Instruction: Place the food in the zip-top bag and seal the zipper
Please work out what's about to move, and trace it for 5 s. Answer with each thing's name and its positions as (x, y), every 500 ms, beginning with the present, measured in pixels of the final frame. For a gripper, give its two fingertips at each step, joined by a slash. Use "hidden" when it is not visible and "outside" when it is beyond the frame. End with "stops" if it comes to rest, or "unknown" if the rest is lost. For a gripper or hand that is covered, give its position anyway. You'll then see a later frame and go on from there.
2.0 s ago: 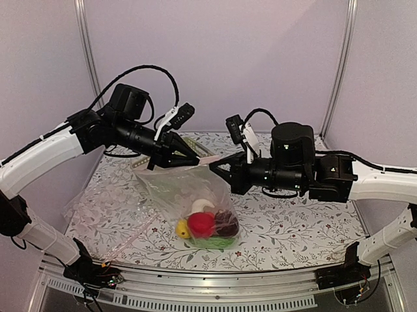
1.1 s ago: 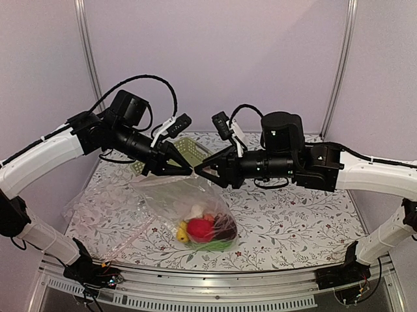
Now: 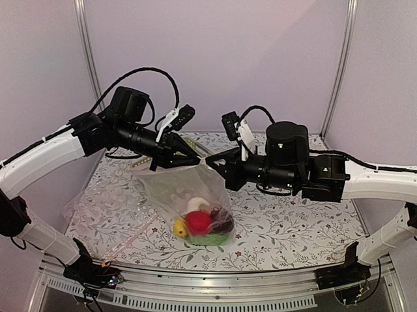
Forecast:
clear zip-top bag of toy food: (190, 200) (186, 199) (183, 198) (185, 191) (188, 182) (190, 182) (191, 183) (191, 184) (195, 189) (204, 204) (203, 211)
robot's left gripper: (196, 160)/(196, 161) (196, 159)/(197, 160) (182, 160)/(183, 161) (185, 132)/(185, 132) (200, 140)/(201, 140) (205, 146)/(214, 151) (184, 146)/(197, 167) (194, 148)/(201, 162) (201, 159)/(201, 159) (205, 172)/(205, 172) (207, 175)/(207, 175)
robot's right gripper: (211, 158)/(211, 158) (218, 158)/(218, 158) (247, 142)/(247, 142) (229, 157)/(247, 149) (224, 161)/(247, 154) (223, 165)/(246, 158) (226, 163)/(245, 151) (226, 171)/(239, 156) (229, 170)/(240, 153) (231, 161)/(235, 146) (222, 174)/(225, 164)

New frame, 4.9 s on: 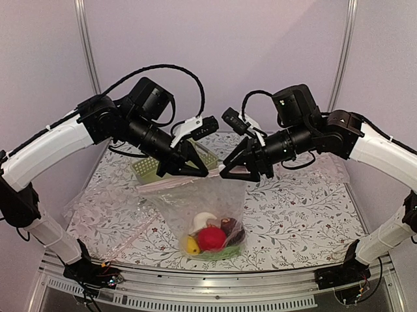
clear zip-top bag of toy food: (203, 211) (203, 211) (203, 211) (207, 206) (210, 204) (210, 204) (209, 203) (208, 204) (208, 203) (207, 205) (205, 206)
robot's left gripper: (207, 175)/(207, 175) (207, 175)/(207, 175) (207, 175)/(207, 175) (211, 172)/(211, 172) (212, 169)/(212, 169) (212, 166)/(212, 166) (212, 167)/(212, 167) (212, 167)/(212, 167) (212, 166)/(212, 166) (213, 168)/(213, 168) (205, 173)/(205, 173)
robot's right gripper: (222, 174)/(225, 164) (220, 172)/(221, 169) (221, 171)/(221, 170) (227, 169)/(227, 168) (229, 167)/(230, 166) (231, 166)/(231, 165) (234, 169)/(234, 168) (234, 170)/(234, 169) (240, 170)/(240, 168) (241, 171)/(242, 170) (246, 187)/(249, 174)

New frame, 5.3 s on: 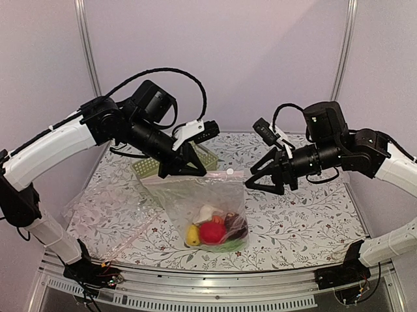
clear zip-top bag of toy food: (204, 206) (197, 202) (195, 201) (195, 201) (195, 201) (195, 201) (195, 201) (196, 201) (201, 200) stops
robot's left gripper: (204, 173)/(204, 173) (200, 168)/(200, 168) (200, 167)/(200, 167) (200, 167)/(200, 167) (200, 165)/(201, 170) (224, 154)/(226, 169) (227, 166)/(227, 167) (228, 164)/(228, 165) (220, 162)/(221, 163) (217, 161)/(217, 162) (214, 167)/(214, 168)
robot's right gripper: (247, 184)/(252, 172) (237, 173)/(244, 167) (232, 173)/(237, 169) (232, 173)/(236, 169) (231, 171)/(231, 171) (230, 173)/(230, 173) (231, 173)/(231, 173) (233, 170)/(233, 170) (237, 167)/(237, 167) (238, 162)/(238, 162) (237, 171)/(238, 168)

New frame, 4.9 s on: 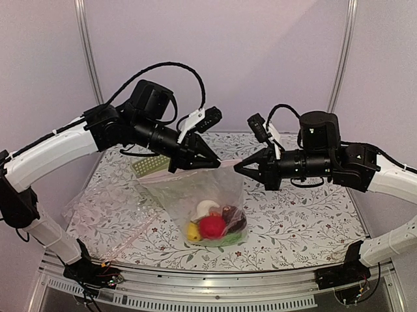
clear zip-top bag of toy food: (201, 200) (199, 208) (199, 207) (198, 203) (197, 198) (197, 196) (196, 195) (192, 198) (190, 196) (199, 181) (207, 169)
robot's left gripper: (216, 163)/(216, 164) (205, 174)/(205, 175) (205, 175)/(205, 176) (205, 172)/(205, 172) (212, 157)/(212, 158) (212, 154)/(212, 154) (212, 154)/(212, 155) (211, 154)/(212, 155) (202, 155)/(202, 156) (206, 123)/(207, 123) (185, 135)/(204, 130)
robot's right gripper: (237, 166)/(237, 166) (228, 176)/(234, 164) (216, 176)/(219, 171) (217, 169)/(217, 169) (227, 153)/(227, 153) (230, 151)/(230, 151) (232, 150)/(232, 150) (235, 150)/(235, 150) (260, 143)/(270, 139) (268, 139)/(291, 136) (252, 155)/(277, 153)

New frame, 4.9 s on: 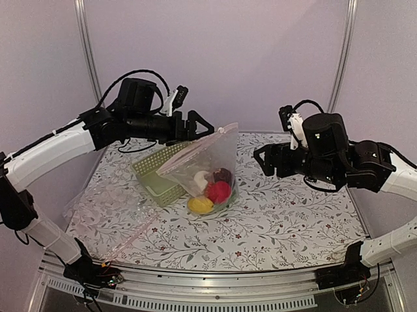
clear zip-top bag of toy food: (207, 169) (207, 169) (210, 175) (228, 187) (228, 188) (228, 188) (228, 188) (234, 184) (234, 206) (233, 212) (232, 211)
robot's left gripper: (193, 135)/(212, 130) (162, 158)/(181, 163) (179, 180)/(179, 180) (240, 178)/(250, 185) (193, 143)/(206, 153) (162, 147)/(176, 152) (163, 150)/(175, 157) (170, 132)/(175, 141) (200, 156)/(201, 174) (208, 175)/(208, 180) (207, 178)/(207, 178)
robot's right gripper: (254, 154)/(278, 151) (237, 159)/(262, 162) (230, 157)/(255, 160) (229, 143)/(252, 147) (238, 127)/(261, 128) (223, 133)/(240, 131) (231, 134)/(233, 134) (219, 136)/(220, 135) (213, 170)/(214, 169) (208, 173)/(209, 172) (210, 173)/(211, 172)

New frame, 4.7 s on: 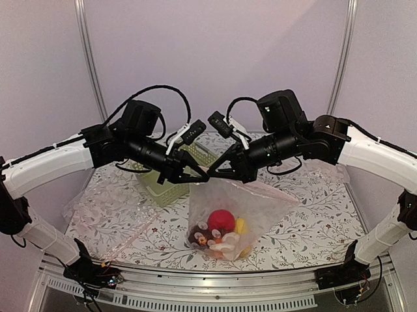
clear zip-top bag of toy food: (233, 213) (231, 210) (230, 208) (234, 213) (238, 219) (240, 221) (240, 221) (239, 217) (247, 219) (256, 221) (255, 217)
robot's left gripper: (208, 179)/(208, 179) (204, 173)/(204, 173) (202, 172)/(202, 172) (201, 175)/(201, 175) (206, 170)/(203, 179) (221, 183)/(221, 189) (222, 186)/(222, 186) (214, 174)/(214, 174) (201, 166)/(201, 166) (205, 166)/(211, 181) (239, 194)/(245, 210)
robot's right gripper: (209, 173)/(210, 172) (209, 171)/(209, 170) (214, 171)/(214, 170) (217, 176)/(218, 175) (228, 191)/(228, 190) (228, 192)/(228, 191) (229, 191)/(230, 190) (229, 180)/(229, 179) (244, 187)/(245, 186) (249, 182)/(250, 181) (241, 177)/(242, 176)

